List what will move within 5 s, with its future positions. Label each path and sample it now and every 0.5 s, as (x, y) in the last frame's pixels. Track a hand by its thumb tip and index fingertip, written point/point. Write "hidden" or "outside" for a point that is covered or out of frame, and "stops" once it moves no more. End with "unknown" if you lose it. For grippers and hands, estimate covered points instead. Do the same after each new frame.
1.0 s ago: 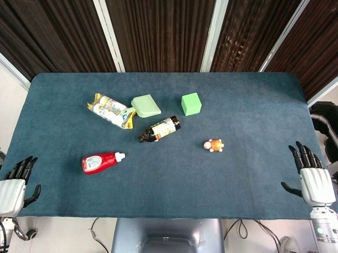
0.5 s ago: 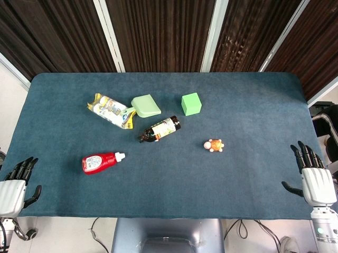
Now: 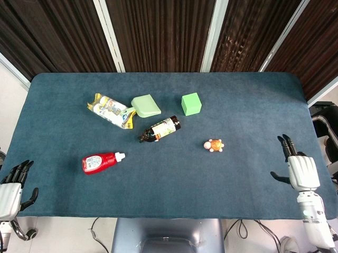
orange and pink toy turtle: (214, 145) (214, 145) (214, 145) (213, 145) (215, 146) (218, 145) (223, 144) (223, 144) (224, 146) (227, 144) (228, 144)
left robot hand: (36, 189)/(33, 161) (36, 190)/(32, 162) (34, 190)/(30, 163) (31, 191)/(27, 164) (31, 191)/(27, 165) (33, 191)/(30, 164) (34, 191)/(31, 165) stops
right robot hand: (271, 172)/(278, 137) (241, 159)/(240, 137) (225, 153)/(224, 134) (211, 152)/(210, 139) (212, 150)/(214, 141) (215, 151)/(215, 141) (228, 153)/(225, 123) (228, 152)/(225, 133) (225, 152)/(226, 140) (226, 150)/(230, 143) (229, 152)/(229, 136)

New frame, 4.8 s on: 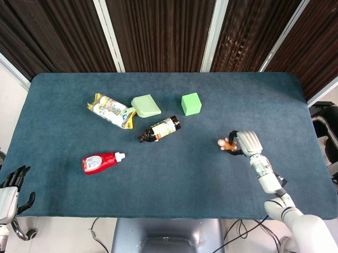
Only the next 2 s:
left robot hand: (34, 193)/(30, 167) (33, 193)/(30, 168) (34, 192)/(31, 167) (36, 191)/(34, 165) (39, 190)/(36, 164)
right robot hand: (228, 150)/(231, 144) (231, 154)/(227, 124) (239, 156)/(237, 124) (276, 166)/(281, 131) (306, 173)/(316, 137)

